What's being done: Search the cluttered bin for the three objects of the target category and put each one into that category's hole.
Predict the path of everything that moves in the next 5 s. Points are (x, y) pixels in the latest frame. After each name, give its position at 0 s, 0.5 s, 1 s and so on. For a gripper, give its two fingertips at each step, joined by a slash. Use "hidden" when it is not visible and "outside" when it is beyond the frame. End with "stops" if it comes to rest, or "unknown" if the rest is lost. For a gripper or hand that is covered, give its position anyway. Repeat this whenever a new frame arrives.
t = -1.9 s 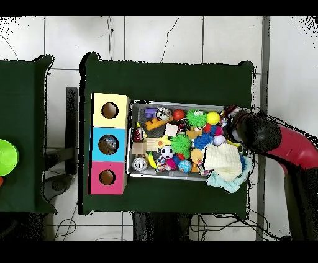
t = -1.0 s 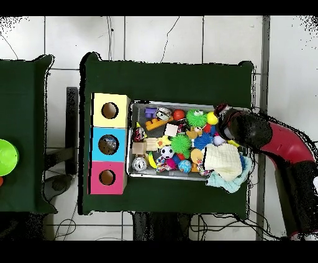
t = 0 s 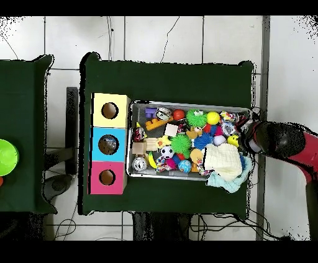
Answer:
gripper: (236, 125)/(243, 132) (238, 127)/(245, 134) (224, 127)/(231, 134) (224, 131)/(230, 137) (235, 131)/(241, 137) (239, 131)/(245, 137) (237, 131)/(243, 137) (237, 133)/(243, 140) (237, 130)/(243, 137) (238, 129)/(243, 136) (235, 131)/(241, 138)

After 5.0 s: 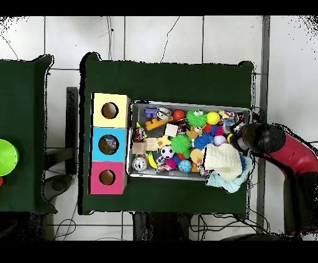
gripper: (234, 130)/(240, 137) (230, 124)/(236, 131) (233, 116)/(240, 122) (229, 106)/(238, 109) (222, 102)/(231, 103) (215, 104)/(223, 105) (215, 110)/(223, 111) (223, 109)/(232, 111) (224, 112)/(233, 113) (209, 119)/(217, 120) (209, 119)/(217, 121)

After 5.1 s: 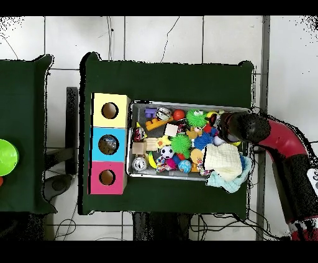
gripper: (210, 119)/(218, 121) (218, 122)/(227, 124) (229, 125)/(238, 127) (234, 130)/(243, 133) (237, 136)/(246, 139) (246, 137)/(253, 143) (257, 130)/(265, 136) (249, 129)/(258, 135) (244, 130)/(252, 136) (242, 127)/(250, 133) (231, 129)/(240, 133)

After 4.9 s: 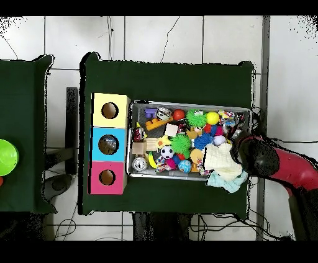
gripper: (234, 128)/(243, 132) (219, 128)/(228, 131) (223, 132)/(232, 136) (232, 139)/(240, 143) (232, 139)/(239, 143) (230, 136)/(238, 141) (229, 132)/(238, 136) (228, 133)/(236, 138) (231, 126)/(238, 131) stops

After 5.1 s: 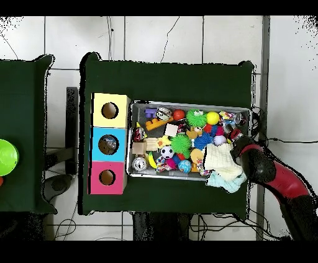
gripper: (232, 127)/(238, 132) (232, 126)/(237, 131) (232, 120)/(238, 125) (233, 122)/(239, 126) (230, 122)/(236, 126) (234, 119)/(235, 121) (235, 115)/(235, 115) (236, 115)/(236, 115) (234, 114)/(240, 118) (233, 116)/(239, 121) (215, 130)/(220, 136)

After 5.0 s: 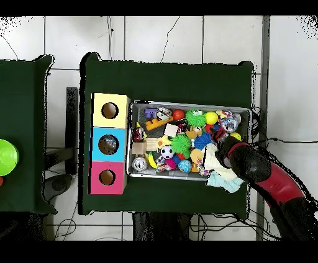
gripper: (212, 133)/(218, 139) (209, 136)/(215, 143) (213, 137)/(219, 144) (215, 137)/(222, 144) (221, 133)/(227, 141) (233, 128)/(239, 136) (247, 125)/(252, 134) (260, 131)/(264, 141) (258, 129)/(261, 138) (249, 129)/(252, 138) (242, 123)/(244, 133)

